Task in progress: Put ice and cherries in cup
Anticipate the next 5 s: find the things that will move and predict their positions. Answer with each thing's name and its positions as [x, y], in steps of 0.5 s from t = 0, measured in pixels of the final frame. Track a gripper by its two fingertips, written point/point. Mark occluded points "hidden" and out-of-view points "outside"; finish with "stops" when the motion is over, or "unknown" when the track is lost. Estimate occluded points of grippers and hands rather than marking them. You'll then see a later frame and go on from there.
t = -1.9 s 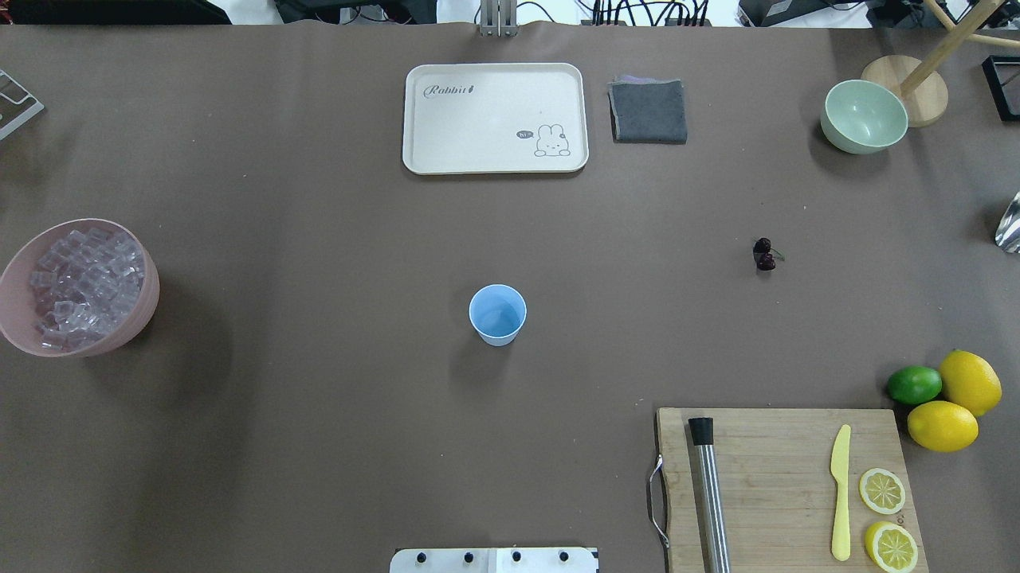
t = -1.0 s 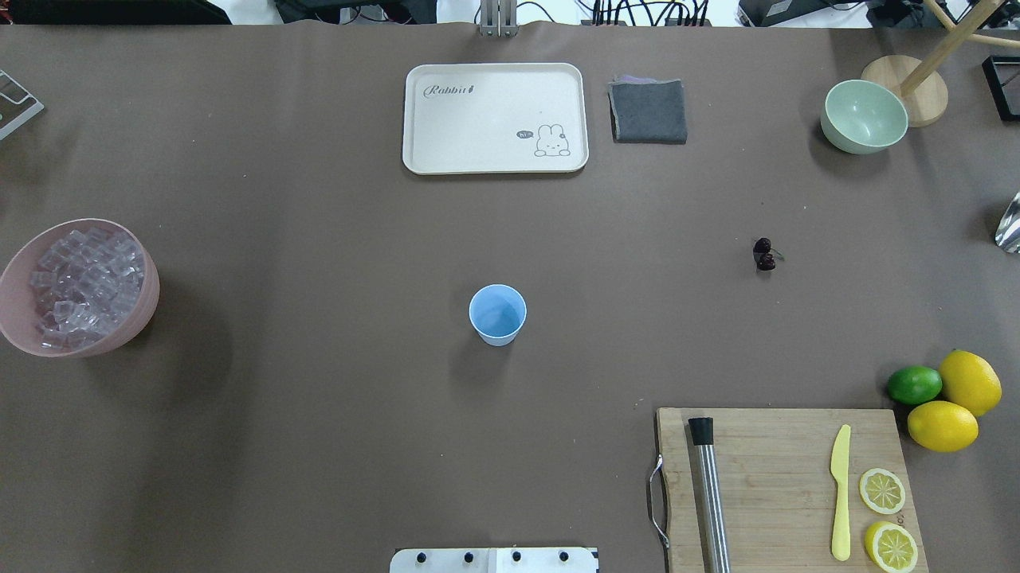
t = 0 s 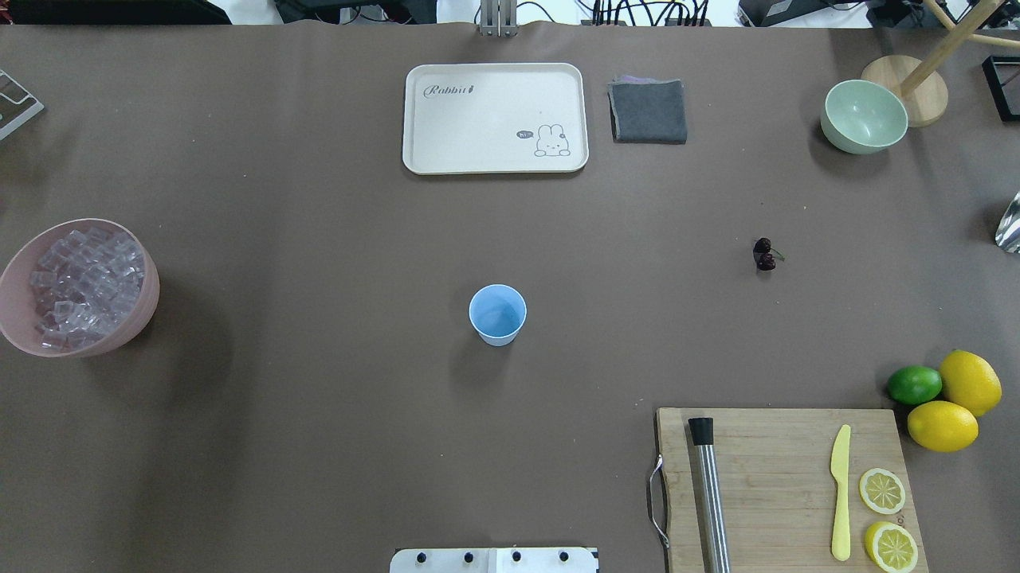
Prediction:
robot's left gripper: outside outside outside outside outside outside outside/[32, 259] [64, 220]/[105, 253] [93, 214]/[133, 244] [101, 221]/[140, 252] [99, 227]/[137, 257]

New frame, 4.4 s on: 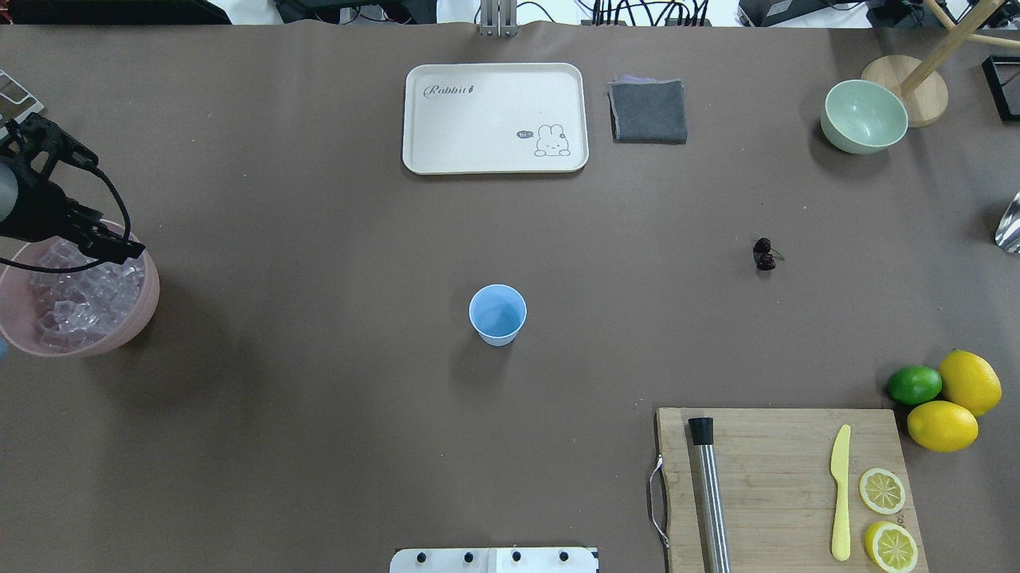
robot's left gripper: [101, 220]/[140, 251] [99, 226]/[136, 256] [105, 234]/[142, 264] [103, 239]/[139, 269] [103, 243]/[137, 272] [110, 250]/[143, 278] [121, 261]/[136, 274] [118, 272]/[119, 272] [104, 266]/[125, 284] [103, 254]/[138, 285] [113, 254]/[142, 280]

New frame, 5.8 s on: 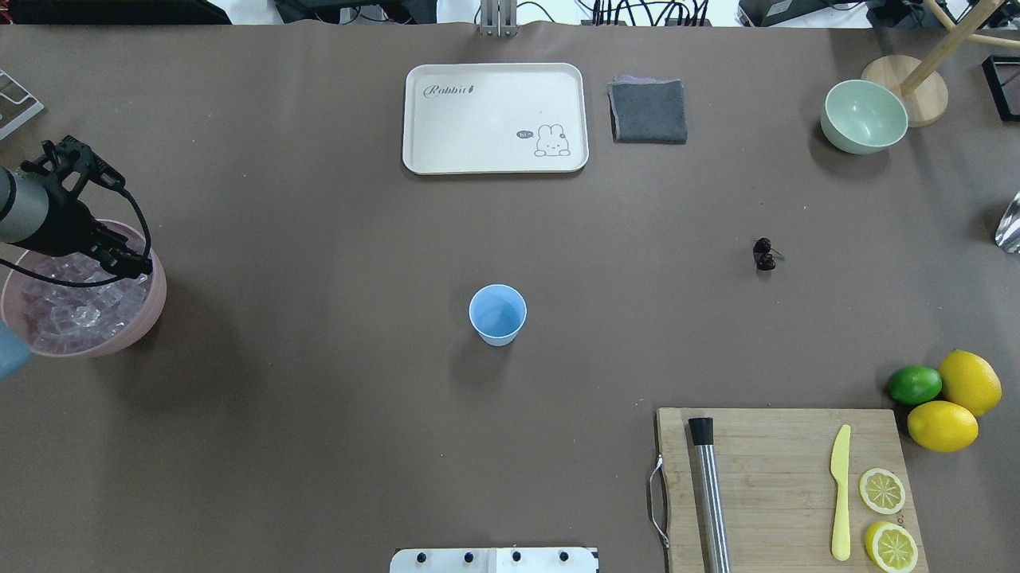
clear ice cube: [142, 269] [138, 264] [134, 261] [111, 237] [178, 199] [368, 205] [495, 293] [504, 306] [508, 316] [501, 320] [500, 320]
robot's left gripper: [127, 244]/[153, 267] [134, 247]/[147, 258] [117, 241]/[130, 252] [78, 240]/[91, 252] [168, 186]/[183, 196] [358, 204]/[375, 211] [469, 281]/[487, 289] [485, 301]/[503, 309] [473, 294]/[506, 308] [426, 273]/[483, 296] [276, 243]/[341, 263]

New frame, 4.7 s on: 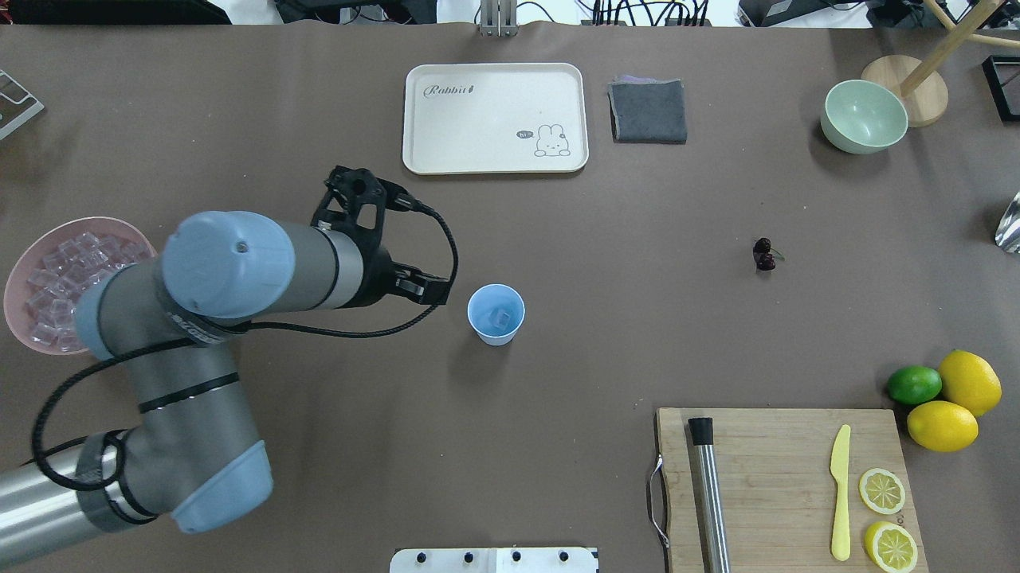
robot's left gripper: [382, 263]/[440, 284] [216, 251]/[284, 271] [86, 278]/[154, 294] [19, 266]/[82, 282] [10, 269]/[71, 283] [30, 274]/[78, 286] [52, 286]/[95, 298] [65, 289]/[107, 302] [68, 292]/[106, 304] stops

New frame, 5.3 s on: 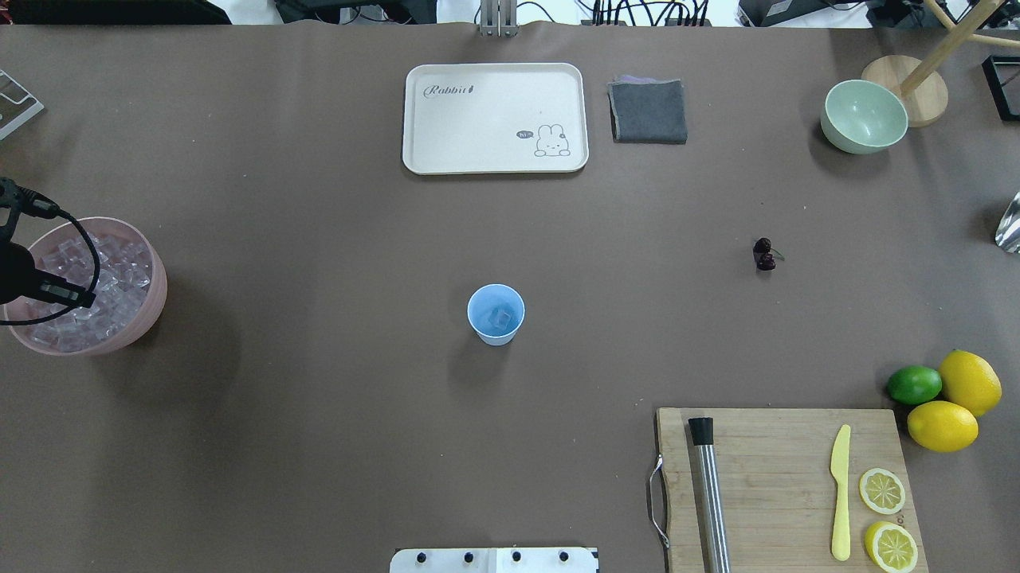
clear ice cube: [88, 309] [88, 309] [88, 309] [88, 309] [88, 309] [88, 309] [90, 291] [98, 228] [197, 166] [368, 218] [463, 291]
robot's left gripper: [88, 299]/[90, 299] [88, 293]/[91, 294] [72, 292]/[98, 300] [64, 298]/[99, 308] [68, 301]/[98, 310] [78, 303]/[92, 307] [77, 294]/[91, 298] [81, 225]/[96, 230] [191, 158]/[205, 161] [379, 217]/[394, 218] [471, 298]/[487, 300]

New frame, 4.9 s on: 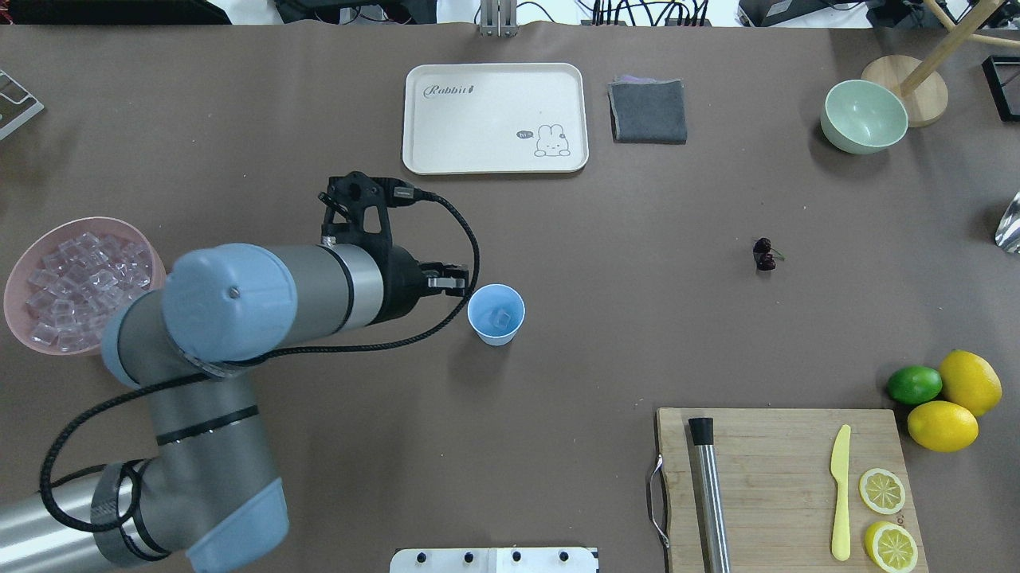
clear ice cube: [457, 285] [493, 328] stops
robot's left gripper: [466, 292]/[481, 294] [479, 307]/[495, 309] [482, 303]/[497, 305] [470, 291]/[514, 296] [405, 251]/[470, 254] [212, 218]/[281, 232] [54, 262]/[124, 272] [29, 282]/[92, 294] [55, 268]/[113, 279] [70, 262]/[128, 273] [71, 266]/[128, 277]

